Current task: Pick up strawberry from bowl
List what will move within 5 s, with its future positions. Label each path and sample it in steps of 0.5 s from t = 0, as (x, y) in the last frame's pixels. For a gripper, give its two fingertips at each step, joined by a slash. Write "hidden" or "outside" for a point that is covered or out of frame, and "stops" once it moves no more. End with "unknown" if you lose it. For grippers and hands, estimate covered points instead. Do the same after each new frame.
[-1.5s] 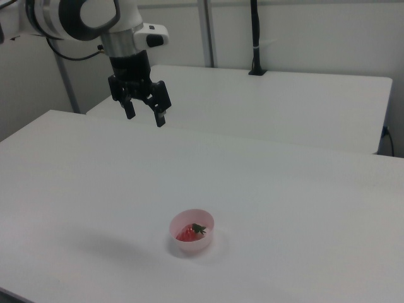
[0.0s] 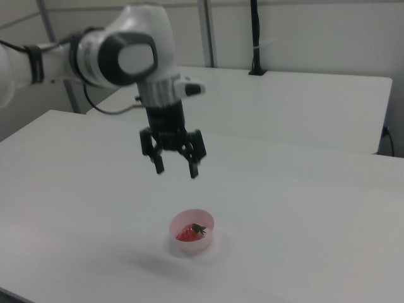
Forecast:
red strawberry: (190, 234) (190, 234) (190, 234) (190, 234) (190, 233) (191, 227) (197, 222) (238, 218) (278, 214) (281, 215) (281, 216)
black robot gripper: (160, 173)/(194, 177) (179, 207)/(199, 214) (181, 215)/(199, 222) (182, 222)/(199, 229) (183, 227)/(199, 235) (186, 225)/(199, 232) (193, 223)/(203, 229) (233, 219)/(245, 225) (271, 214)/(284, 221) (265, 210)/(288, 219) (212, 174)/(235, 184)

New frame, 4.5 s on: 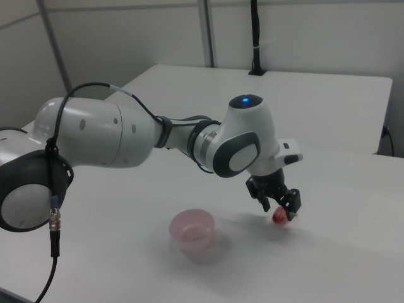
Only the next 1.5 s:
black robot gripper: (267, 211)/(290, 220) (214, 175)/(237, 185) (160, 139)/(184, 149) (130, 119)/(154, 129)

